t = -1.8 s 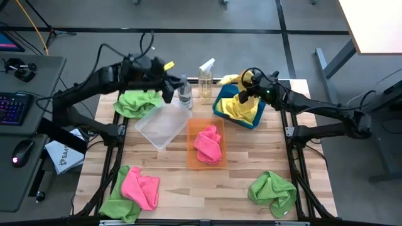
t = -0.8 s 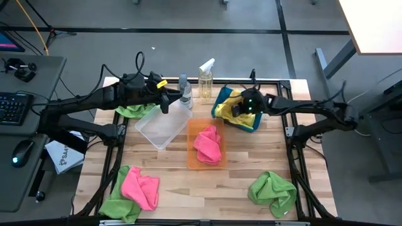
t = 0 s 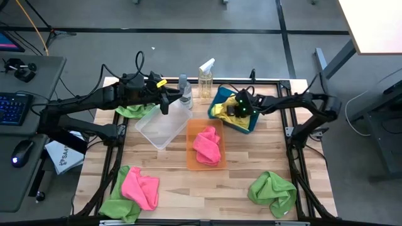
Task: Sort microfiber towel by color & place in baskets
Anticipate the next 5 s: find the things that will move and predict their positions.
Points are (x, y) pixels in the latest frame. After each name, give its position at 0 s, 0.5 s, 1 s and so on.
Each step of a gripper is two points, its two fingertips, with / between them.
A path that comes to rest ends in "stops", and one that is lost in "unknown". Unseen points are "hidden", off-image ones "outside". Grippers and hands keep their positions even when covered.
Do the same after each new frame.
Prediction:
robot's left gripper: (180, 91)/(182, 94) (180, 91)/(182, 94) (180, 91)/(182, 94) (180, 91)/(182, 94) (180, 91)/(182, 94) (180, 91)/(182, 95) (180, 91)/(182, 94) (180, 91)/(182, 94) (180, 91)/(182, 94) (149, 93)/(152, 94) (141, 95)/(146, 98)
robot's right gripper: (233, 117)/(233, 117) (234, 114)/(235, 114) (237, 111)/(242, 111) (240, 110)/(245, 110) (248, 108)/(253, 108) (250, 103)/(251, 103) (236, 118)/(236, 118) (238, 119)/(238, 119) (239, 111)/(241, 110) (240, 94)/(248, 91) (241, 96)/(249, 93)

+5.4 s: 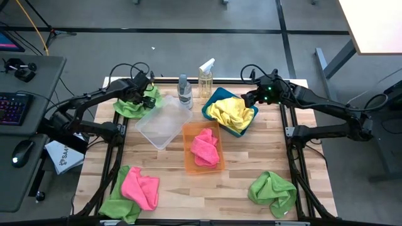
green towel: (137, 102) (137, 103) (146, 101) (157, 99) (165, 109) (170, 119) (167, 122) stops
robot's left gripper: (138, 100)/(146, 103) (138, 104)/(146, 107) (143, 103)/(144, 104) (147, 78)/(147, 78) (157, 100)/(157, 100) (156, 113)/(156, 113) (161, 124)/(163, 125) (153, 127)/(158, 131) (131, 168)/(139, 170) (126, 176)/(134, 179) (128, 173)/(134, 178)
robot's right gripper: (241, 96)/(249, 93) (241, 96)/(249, 93) (241, 96)/(249, 93) (241, 96)/(249, 93) (242, 97)/(250, 94) (242, 97)/(249, 94) (241, 97)/(249, 95) (241, 97)/(249, 95) (241, 98)/(249, 95) (240, 98)/(248, 94) (236, 108)/(242, 106)

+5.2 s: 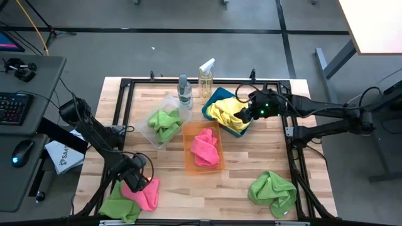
pink towel: (141, 189) (142, 190) (156, 174) (205, 126) (203, 134) (209, 137) (209, 144) (209, 147) stops
robot's left gripper: (132, 174)/(138, 179) (139, 177)/(139, 177) (159, 160)/(159, 160) (197, 111)/(197, 111) (201, 124)/(201, 124) (213, 134)/(213, 134) (205, 137)/(205, 137) (204, 158)/(204, 158) (188, 146)/(190, 151) (176, 148)/(179, 155) (177, 141)/(179, 147)
robot's right gripper: (234, 115)/(240, 112) (234, 120)/(240, 117) (241, 115)/(247, 111) (244, 110)/(250, 105) (245, 109)/(251, 105) (245, 109)/(251, 105) (245, 109)/(251, 105) (244, 108)/(251, 104) (244, 118)/(250, 114) (263, 179)/(269, 172) (266, 187)/(275, 181)

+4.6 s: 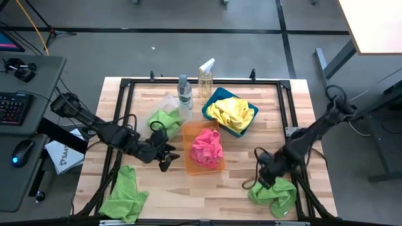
green towel: (273, 193) (273, 193) (273, 194) (215, 122) (165, 108) (163, 117) (162, 122) stops
robot's left gripper: (176, 148)/(179, 155) (175, 138)/(177, 144) (161, 115)/(159, 121) (157, 103)/(156, 110) (150, 99)/(145, 108) (151, 101)/(145, 110) (151, 101)/(145, 110) (164, 108)/(162, 117) (176, 125)/(179, 128) (161, 123)/(161, 123) (170, 123)/(170, 123)
robot's right gripper: (267, 182)/(274, 175) (266, 187)/(275, 180) (266, 186)/(267, 185) (225, 121)/(225, 121) (173, 102)/(173, 102) (171, 113)/(171, 113) (168, 121)/(173, 117) (183, 112)/(188, 103) (239, 109)/(239, 109) (256, 119)/(256, 118) (256, 119)/(256, 118)

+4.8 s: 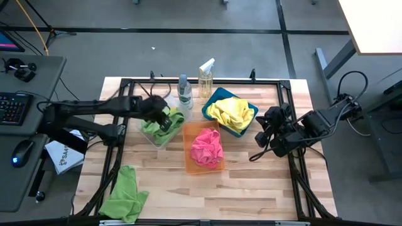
green towel: (124, 198) (124, 198) (124, 198) (124, 198) (154, 174) (167, 140) (172, 112) (169, 115) (166, 117) stops
robot's left gripper: (168, 118)/(168, 118) (157, 163)/(158, 165) (124, 206)/(125, 213) (126, 196)/(127, 204) (151, 180)/(151, 181) (158, 106)/(158, 106) (167, 109)/(167, 109) (163, 117)/(163, 117) (161, 122)/(162, 124) (153, 116)/(157, 122) (159, 120)/(159, 122)
robot's right gripper: (256, 119)/(256, 118) (256, 119)/(256, 119) (255, 115)/(256, 114) (254, 117)/(257, 115) (254, 119)/(257, 116) (254, 116)/(257, 114) (254, 115)/(257, 113) (254, 115)/(257, 113) (252, 118)/(255, 116) (256, 119)/(262, 114) (266, 113)/(266, 113)

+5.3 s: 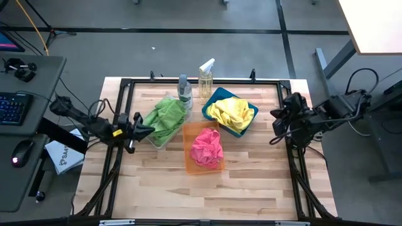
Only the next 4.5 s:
robot's right gripper: (271, 113)/(271, 113) (273, 121)/(273, 121) (261, 134)/(261, 134) (259, 130)/(259, 130) (253, 134)/(253, 134) stops

